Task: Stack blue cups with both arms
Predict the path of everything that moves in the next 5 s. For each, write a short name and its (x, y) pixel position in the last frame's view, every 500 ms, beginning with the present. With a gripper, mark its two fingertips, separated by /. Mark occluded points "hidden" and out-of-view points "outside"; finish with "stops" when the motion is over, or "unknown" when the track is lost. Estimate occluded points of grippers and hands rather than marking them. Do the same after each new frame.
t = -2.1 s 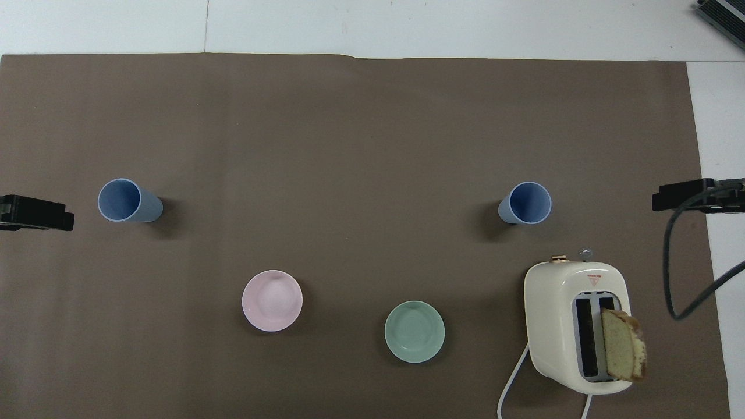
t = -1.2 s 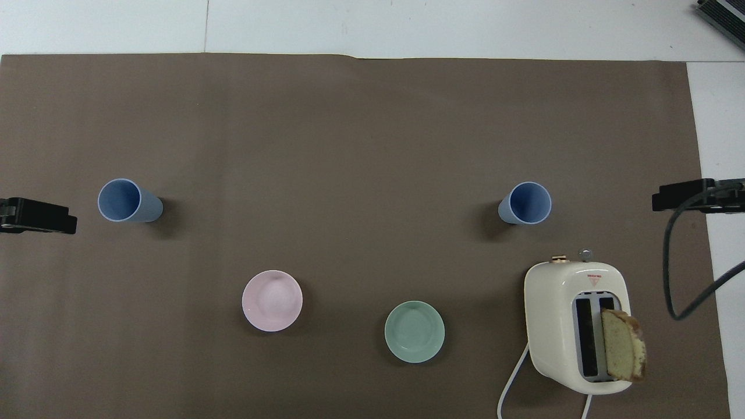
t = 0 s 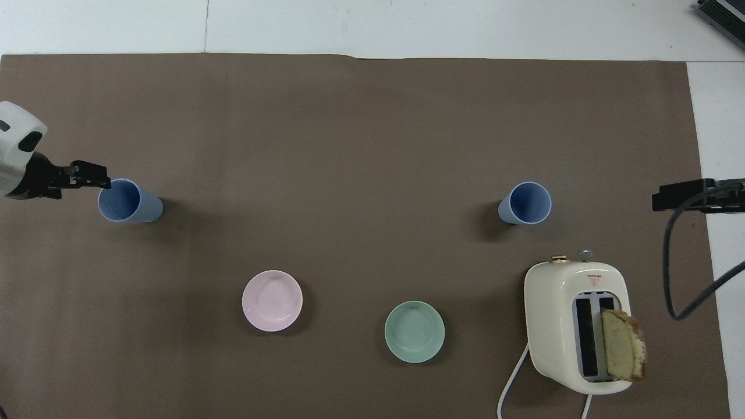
blue cup: (129, 201) (129, 201) (132, 195) (169, 163) (267, 163) (306, 178) (346, 195) (353, 200) stops
robot's left gripper: (105, 190)/(59, 201) (109, 200)/(83, 205) (100, 188)/(98, 189) (165, 156)/(163, 157) (292, 184)/(290, 185) (323, 193)/(320, 194) (335, 202)/(333, 202) (342, 191)/(311, 199) (257, 165)/(208, 176) (175, 179)/(120, 182) (133, 196)/(74, 191)
robot's right gripper: (725, 205)/(657, 202) (725, 205)/(657, 202) (725, 205)/(657, 202) (725, 205)/(657, 202) (725, 205)/(657, 202) (725, 205)/(657, 202) (725, 205)/(657, 202) (725, 205)/(657, 202) (730, 214)/(662, 211) (690, 216)/(629, 213) (624, 202)/(575, 200)

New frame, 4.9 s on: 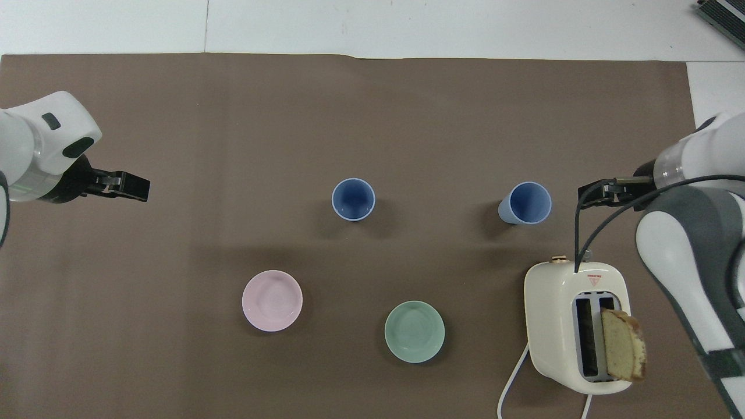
blue cup: (525, 204) (525, 204) (525, 204) (525, 204) (523, 201) (513, 183) (476, 170) (405, 183) (356, 191) stops
robot's left gripper: (136, 195)/(78, 191) (95, 200)/(27, 197) (76, 204)/(4, 201) (78, 203)/(7, 201) (81, 207)/(10, 204) stops
robot's right gripper: (631, 205)/(581, 203) (584, 200)/(540, 201) (569, 202)/(528, 203) (550, 204)/(533, 205) (536, 201)/(534, 201) (515, 178)/(513, 178) (453, 182)/(451, 182) (401, 188)/(398, 188) (376, 196)/(374, 196) stops

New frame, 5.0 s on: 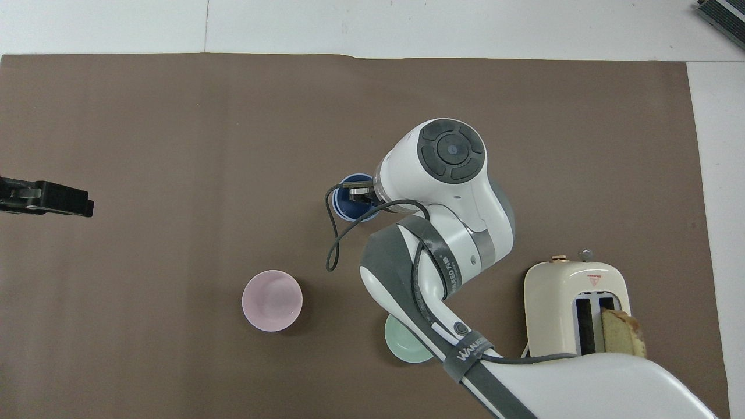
robot's right gripper: (379, 201)/(377, 201) (378, 202)/(375, 202) (394, 201)/(360, 200) (408, 191)/(362, 189) (497, 166)/(445, 160) (611, 167)/(549, 166) (655, 180)/(589, 180) (683, 188)/(615, 184) (684, 201)/(616, 197) stops

